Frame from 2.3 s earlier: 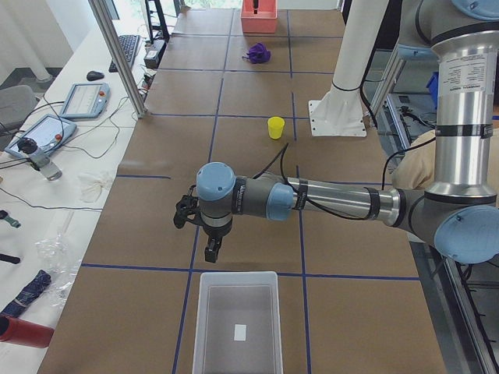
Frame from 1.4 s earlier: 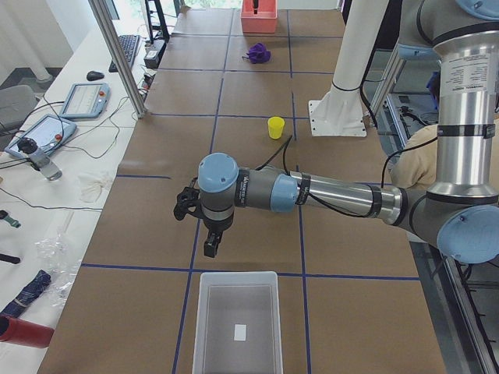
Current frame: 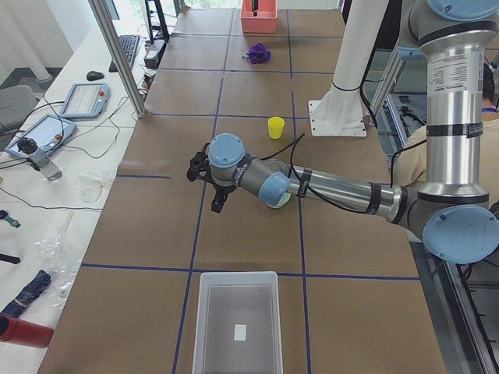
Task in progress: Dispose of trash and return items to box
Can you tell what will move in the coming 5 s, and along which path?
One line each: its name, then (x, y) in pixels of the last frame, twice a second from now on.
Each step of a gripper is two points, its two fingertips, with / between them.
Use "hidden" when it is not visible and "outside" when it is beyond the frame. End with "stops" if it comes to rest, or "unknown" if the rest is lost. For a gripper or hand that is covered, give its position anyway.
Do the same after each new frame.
yellow cup: (276, 128) (276, 128) (276, 128) (276, 128) (275, 127) (268, 121) (262, 116) (250, 132) (234, 171) (233, 230) (242, 280)
robot's left gripper: (220, 208)/(230, 184) (251, 167)/(254, 146) (276, 141)/(274, 123) (279, 135)/(275, 120) (280, 138)/(277, 124) (279, 138)/(277, 130) (274, 125)/(274, 124) (248, 132)/(248, 131) (231, 172)/(231, 171) (219, 241)/(220, 241) (236, 290)/(237, 289)
robot's right gripper: (256, 18)/(254, 13) (256, 23)/(253, 18) (255, 26)/(252, 21) (254, 29)/(252, 24) stops

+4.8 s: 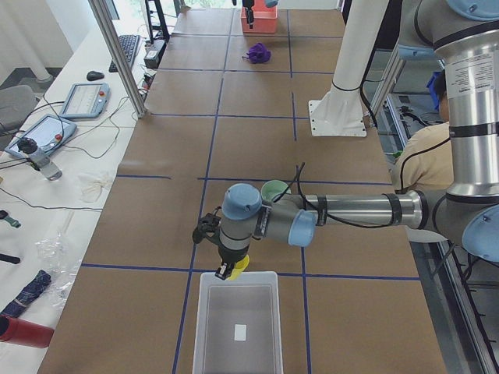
yellow cup: (237, 267) (248, 294) (251, 299) (253, 302) stops
robot's left gripper: (227, 273)/(228, 272) (241, 303)/(242, 302) (247, 313)/(247, 312) (252, 311)/(253, 309) (247, 315)/(256, 295) (227, 272)/(238, 245) (235, 235)/(242, 211) (245, 220)/(250, 197) (249, 211)/(254, 189) (251, 209)/(255, 187) (252, 208)/(256, 186)
robot's right gripper: (252, 30)/(249, 26) (252, 31)/(249, 26) (252, 31)/(250, 26) (253, 31)/(250, 26) (253, 31)/(250, 26) (253, 31)/(250, 26) (253, 30)/(250, 26) (253, 32)/(250, 28) (256, 45)/(255, 41) (258, 56)/(259, 52) (257, 52)/(257, 52)

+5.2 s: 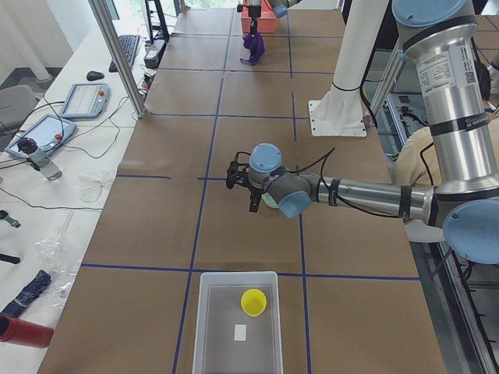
light green bowl: (276, 194) (276, 194) (276, 194) (276, 194) (276, 194) (276, 194) (276, 194) (276, 194) (277, 194) (280, 192) (257, 244)
purple cloth: (254, 48) (251, 25) (250, 10) (254, 7) (259, 4) hidden hidden hidden hidden hidden hidden
robot's left gripper: (253, 207)/(257, 185) (256, 207)/(259, 184) (256, 207)/(260, 184) (257, 207)/(261, 185) (269, 209)/(274, 188) (274, 215)/(277, 195) (276, 214)/(278, 194) (275, 216)/(276, 200) (275, 209)/(275, 207) (278, 203)/(278, 203) (258, 242)/(258, 241)
robot's right gripper: (254, 43)/(254, 43) (248, 16)/(249, 16) outside outside outside outside (251, 2)/outside (249, 7)/(248, 2) stops

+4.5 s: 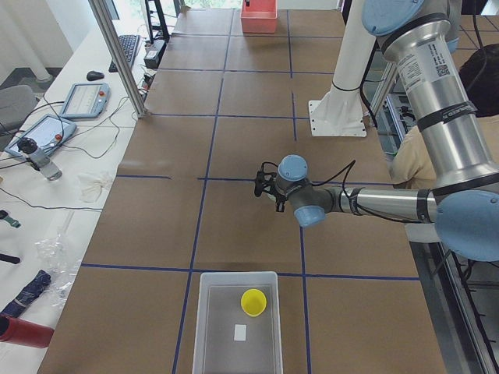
light green bowl: (281, 190) (257, 242) (234, 293) (234, 316) (238, 333) (243, 350) stops
robot's left gripper: (278, 203)/(278, 203) (259, 239)/(259, 238) (221, 305)/(221, 305) (229, 357)/(229, 356) (240, 360)/(240, 359) (240, 359)/(241, 357) (228, 361)/(237, 338) (206, 281)/(216, 249) (219, 233)/(227, 207) (240, 250)/(249, 225) (243, 255)/(250, 229)

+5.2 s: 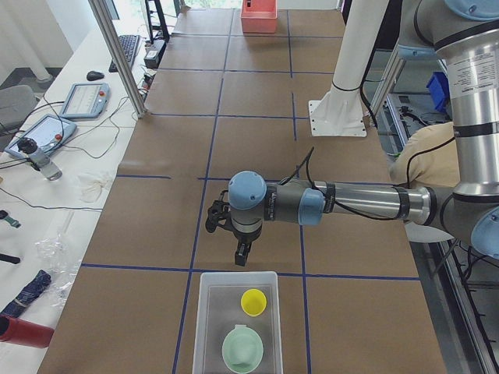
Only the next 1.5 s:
robot's left gripper: (243, 260)/(251, 234) (248, 274)/(258, 247) (246, 274)/(256, 246) (245, 270)/(255, 243)

